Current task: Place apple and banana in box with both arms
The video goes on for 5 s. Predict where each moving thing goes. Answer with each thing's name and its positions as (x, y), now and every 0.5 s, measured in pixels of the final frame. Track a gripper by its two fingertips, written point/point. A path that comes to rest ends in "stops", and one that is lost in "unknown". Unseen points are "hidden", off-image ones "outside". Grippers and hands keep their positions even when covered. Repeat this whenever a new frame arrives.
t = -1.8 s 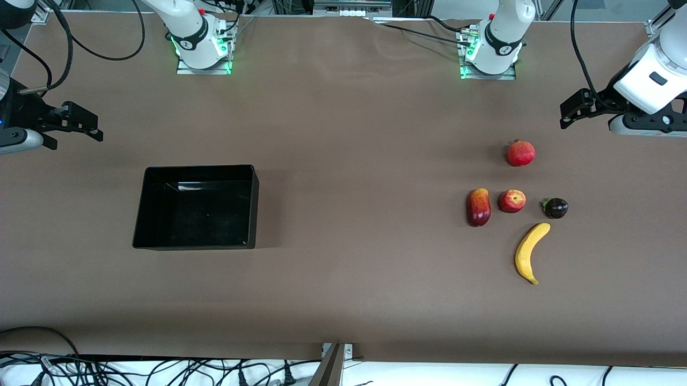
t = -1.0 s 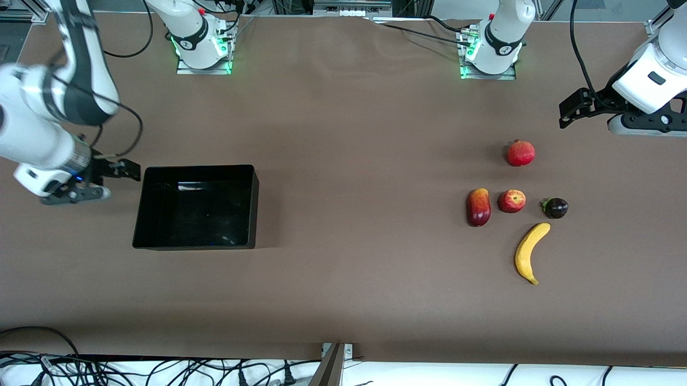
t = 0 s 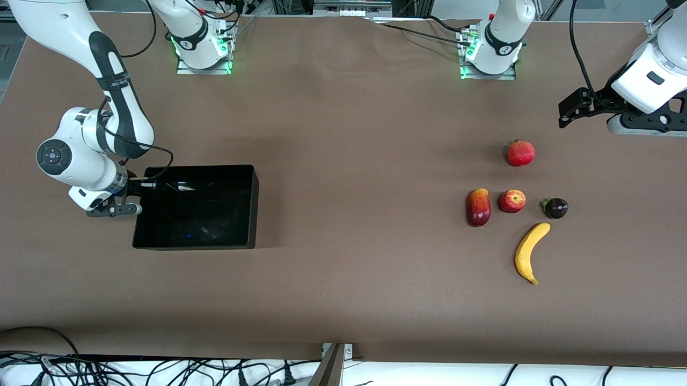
black box: (196, 207) (266, 208) (336, 210) (404, 211) (413, 210) stops
robot's left gripper: (561, 125)/(605, 127) (560, 125)/(604, 127) (560, 125)/(604, 127) (550, 137)/(590, 138) (535, 186)/(569, 188) (513, 201)/(543, 204) (504, 198)/(532, 201) (504, 200)/(524, 201) (514, 196)/(538, 199) (448, 184)/(471, 182) (422, 193)/(443, 190)
robot's right gripper: (137, 191)/(150, 190) (157, 197)/(158, 196) (279, 192)/(281, 192) (341, 194)/(343, 194) (354, 193)/(355, 193) (351, 194)/(359, 194) (320, 200)/(351, 199) (200, 180)/(240, 180) (125, 138)/(167, 137) (107, 128)/(149, 128) (98, 129)/(142, 128)

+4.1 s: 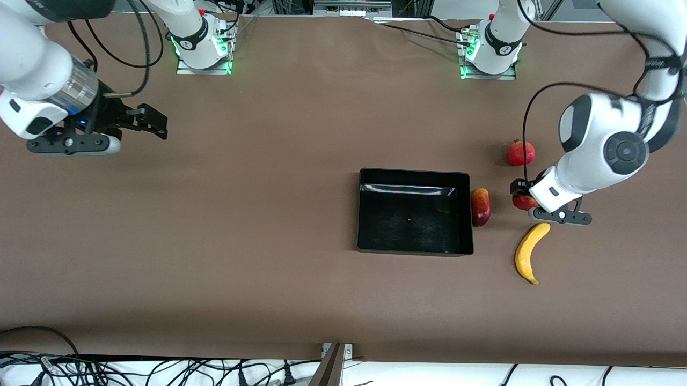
red-yellow apple: (525, 198) hidden hidden hidden hidden (430, 196) (430, 196) (430, 196) hidden hidden hidden
yellow banana: (529, 252) (529, 252) (529, 252) (529, 252) (529, 252) (529, 252) (529, 251) (520, 248) (464, 231) (408, 215) (399, 214)
robot's left gripper: (514, 194)/(537, 197) (439, 184)/(462, 182) (422, 193)/(442, 190) (420, 196)/(446, 192) (471, 209)/(505, 207) (512, 232)/(543, 243) (521, 240)/(539, 249) (517, 237)/(527, 243) (462, 210)/(473, 216) (394, 202)/(404, 206) (391, 207)/(410, 213)
robot's right gripper: (122, 137)/(165, 136) (107, 126)/(149, 126) (97, 129)/(140, 128) (89, 136)/(133, 136) (89, 145)/(133, 145) stops

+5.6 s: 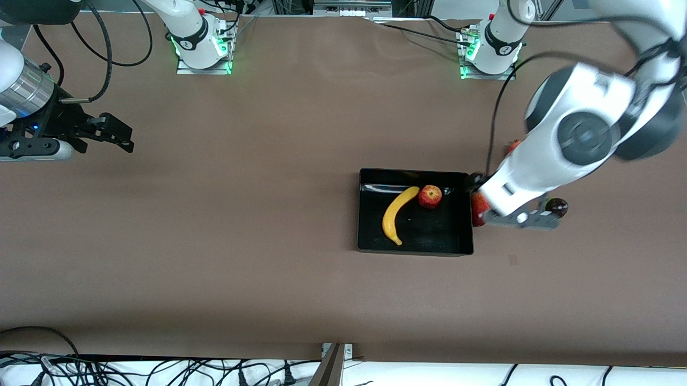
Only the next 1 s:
robot's left gripper: (474, 190)/(513, 193) (542, 169)/(585, 167) (556, 148)/(598, 147)

